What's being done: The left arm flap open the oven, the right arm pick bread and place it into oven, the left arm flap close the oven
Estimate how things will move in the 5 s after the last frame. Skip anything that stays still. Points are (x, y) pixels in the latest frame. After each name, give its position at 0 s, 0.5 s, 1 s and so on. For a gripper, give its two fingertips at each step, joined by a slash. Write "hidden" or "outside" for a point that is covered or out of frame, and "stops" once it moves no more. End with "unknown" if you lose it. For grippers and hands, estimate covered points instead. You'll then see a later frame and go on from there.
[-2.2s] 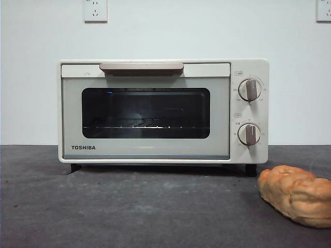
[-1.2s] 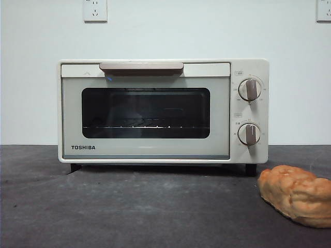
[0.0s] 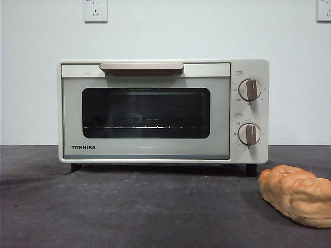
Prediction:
golden bread loaf: (299, 196) (299, 196) (299, 196) (299, 196) (297, 191) (297, 146) (304, 57) (305, 7) stops
oven door with glass window: (146, 111) (146, 111) (146, 111) (146, 111) (146, 111) (146, 111) (146, 111) (146, 111) (146, 111) (145, 111) (140, 120)
left gripper: outside outside outside outside outside outside (80, 25)/(83, 20) (121, 53)/(124, 50) (128, 64)/(132, 61) (138, 67)/(142, 64) (137, 92)/(142, 88)
right gripper: outside outside (298, 95)/(330, 99) (272, 176)/(324, 174) (265, 190)/(308, 184) (270, 142)/(304, 139) (278, 51)/(312, 51) (282, 0)/(315, 0) stops

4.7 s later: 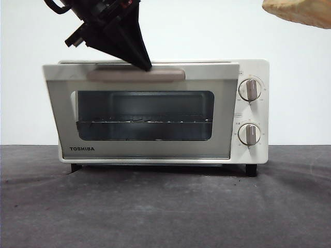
golden bread loaf: (306, 7) (306, 7) (306, 7) (297, 10) (251, 27) (166, 89) (176, 110) (184, 120) stops
oven door with glass window: (143, 111) (137, 128) (136, 168) (136, 171) stops
left gripper: (147, 70)/(151, 67) (129, 111)/(135, 106) (128, 110)/(135, 107) (100, 83)/(106, 79) (27, 76)/(34, 72) (2, 68)/(6, 64) (1, 68)/(5, 64) (1, 68)/(5, 64) outside (4, 88)/(10, 84) (14, 133)/(20, 129)
right gripper: (283, 0)/(315, 0) (283, 0)/(315, 0) (283, 0)/(315, 0) (275, 1)/(307, 5) (226, 23)/(263, 28) (148, 82)/(182, 89) (166, 98)/(191, 108) (163, 103)/(205, 121) (168, 46)/(215, 72) (228, 18)/(276, 43) (292, 0)/(327, 13)

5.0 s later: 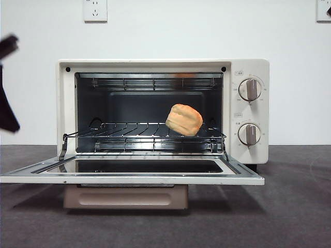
golden bread loaf: (184, 120) (184, 120) (184, 120) (185, 117) (184, 110) (183, 113) stops
oven door with glass window: (136, 171) (136, 171) (136, 171) (134, 162) (139, 126) (145, 112) stops
left gripper: (13, 131)/(19, 128) (24, 170)/(29, 167) (33, 187)/(38, 183) (40, 179)/(44, 175) (56, 152)/(59, 147) (65, 123)/(67, 118) (64, 92)/(66, 88) (38, 35)/(41, 30) outside outside outside
right gripper: (292, 0)/(327, 13) outside outside outside outside outside outside outside (322, 14)/(326, 19) outside outside

